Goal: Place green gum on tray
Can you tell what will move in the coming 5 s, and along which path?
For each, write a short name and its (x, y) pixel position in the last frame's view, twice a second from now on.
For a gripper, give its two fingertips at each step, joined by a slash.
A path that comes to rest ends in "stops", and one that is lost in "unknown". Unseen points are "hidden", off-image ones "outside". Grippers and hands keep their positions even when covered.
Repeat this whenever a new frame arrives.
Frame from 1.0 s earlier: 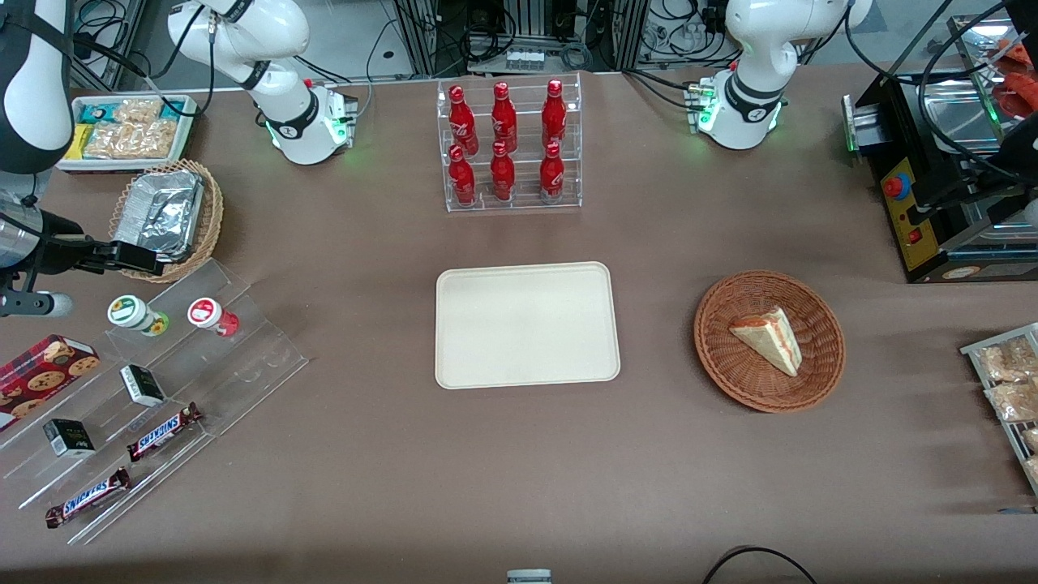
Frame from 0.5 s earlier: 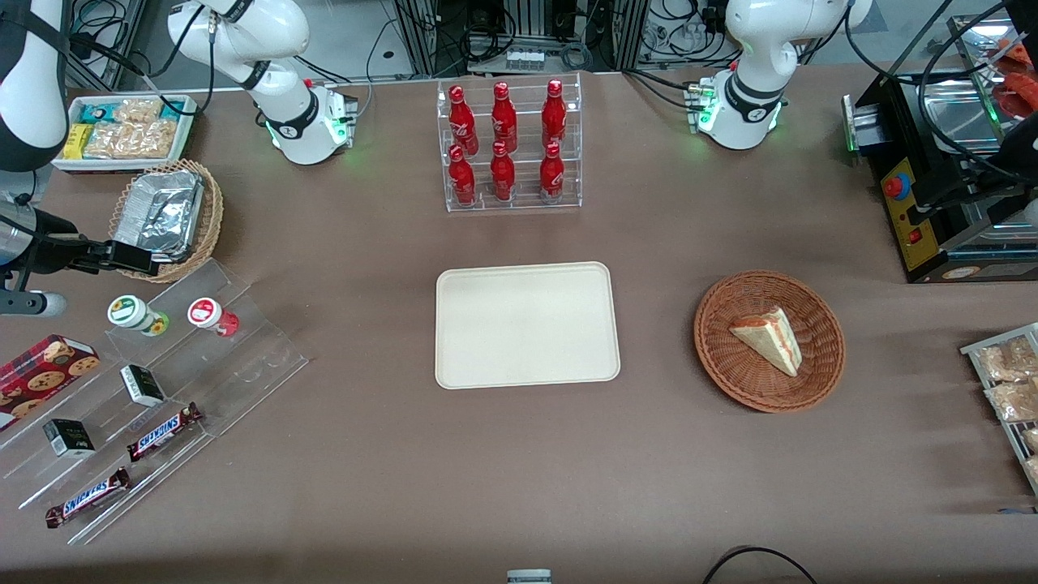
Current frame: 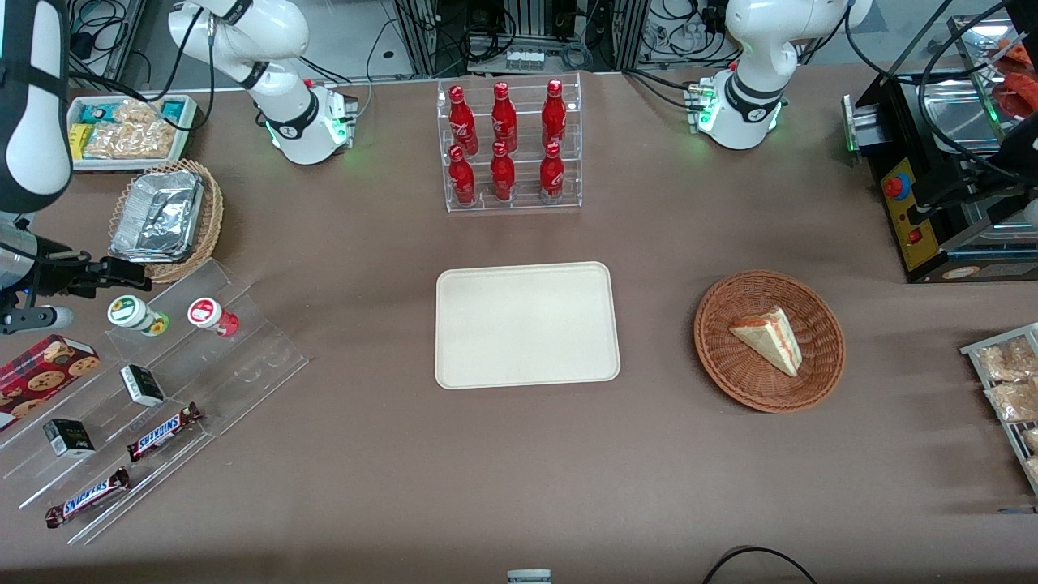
green gum bottle with white lid: (138, 316) (138, 316) (138, 316) (138, 316) (138, 317) (139, 318) (179, 316) (289, 318) (391, 323) hidden hidden
gripper: (96, 293)/(148, 286) (77, 320)/(125, 290) (86, 328)/(131, 297) (107, 329)/(150, 300) (124, 325)/(150, 307) (118, 328)/(145, 308) (162, 324)/(191, 305) (274, 319)/(304, 307) (379, 321)/(408, 315) (461, 319)/(489, 318) (501, 320)/(527, 321)

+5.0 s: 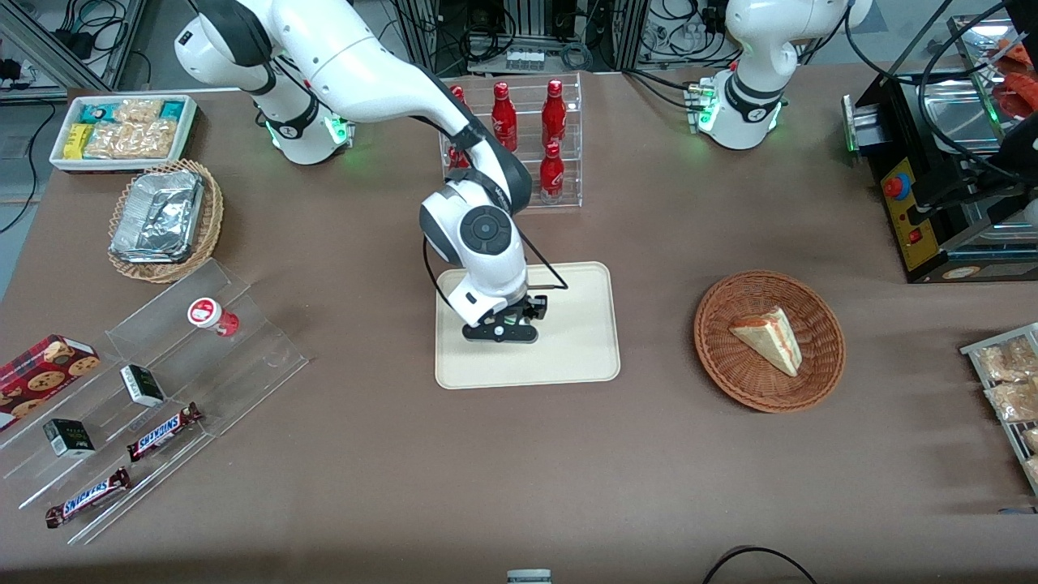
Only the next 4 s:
gripper: (501, 320)/(528, 321) (502, 322)/(528, 323) (500, 324)/(533, 325) (496, 327)/(539, 326) (482, 317)/(527, 312) (405, 316)/(454, 303) (310, 324)/(360, 306) (204, 325)/(255, 314) (141, 288)/(194, 282)

